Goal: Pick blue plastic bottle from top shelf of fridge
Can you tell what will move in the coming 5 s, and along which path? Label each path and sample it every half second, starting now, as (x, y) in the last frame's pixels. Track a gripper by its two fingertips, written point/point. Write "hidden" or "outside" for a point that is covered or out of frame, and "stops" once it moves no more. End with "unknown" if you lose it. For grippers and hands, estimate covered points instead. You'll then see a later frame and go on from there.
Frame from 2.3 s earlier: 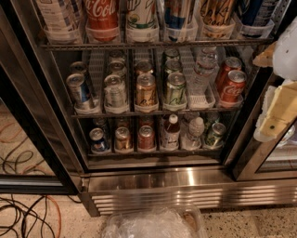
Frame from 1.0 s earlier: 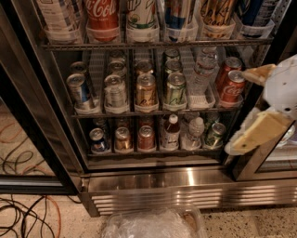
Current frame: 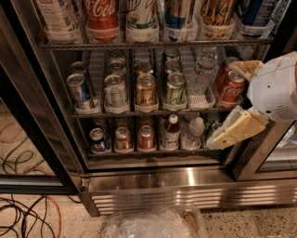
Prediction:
robot gripper with yellow fingers: (209, 144)/(230, 66) (200, 136)/(230, 63) (190, 129)/(226, 58) (178, 121)/(219, 53) (158, 111)/(205, 51) (138, 93)/(196, 42) (127, 85)/(191, 39) (126, 78)/(195, 38) (124, 64)/(199, 33) (110, 67)/(187, 30) (91, 67)/(167, 27)

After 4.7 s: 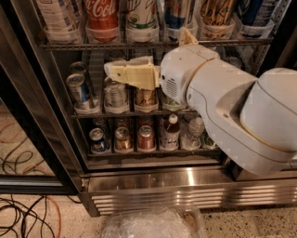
robot gripper with yellow fingers: (106, 68)/(183, 29) (81, 70)/(156, 27) (51, 78)/(124, 27) (42, 81)/(114, 26) (38, 78)/(111, 22) (36, 71)/(111, 16) (32, 64)/(111, 11) (29, 59)/(111, 10) (29, 56)/(112, 7) (28, 58)/(110, 9) (26, 68)/(106, 16)

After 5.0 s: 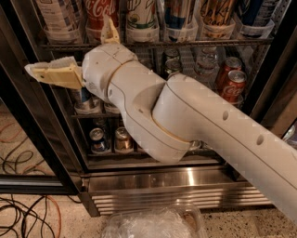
robot gripper with yellow fingers: (26, 68)/(106, 16) (7, 85)/(94, 38) (3, 89)/(92, 41) (5, 83)/(94, 36) (5, 70)/(95, 31) (11, 64)/(88, 33) (30, 50)/(69, 37) (28, 49)/(70, 34) (22, 49)/(78, 26) (27, 36)/(78, 16) (28, 15)/(73, 0)

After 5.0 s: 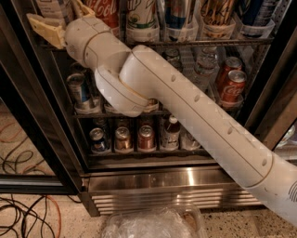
plastic tea bottle with white cap: (54, 12) (54, 12) (54, 11) (54, 11) (53, 9) (53, 6) (52, 3) (53, 5) (55, 7) stops
robot gripper with yellow fingers: (28, 15)/(73, 0) (32, 13)/(72, 0) (37, 12)/(71, 0) (37, 12)/(71, 0) (35, 9)/(71, 0) (34, 5)/(72, 0) (32, 0)/(73, 0) (33, 3)/(74, 0) (34, 6)/(76, 0) (34, 9)/(77, 0) (32, 9)/(76, 0)

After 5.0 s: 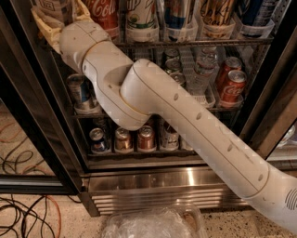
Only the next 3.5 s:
plastic tea bottle with white cap: (54, 8) (53, 14) (53, 20) (54, 28) (57, 38) (64, 49) (77, 64) (79, 76)
robot gripper with yellow fingers: (32, 9)/(76, 0) (29, 19)/(76, 7) (26, 28)/(75, 15) (26, 37)/(77, 23) (30, 47)/(82, 31) (39, 60)/(89, 41) (54, 78)/(99, 56) (58, 94)/(102, 68)

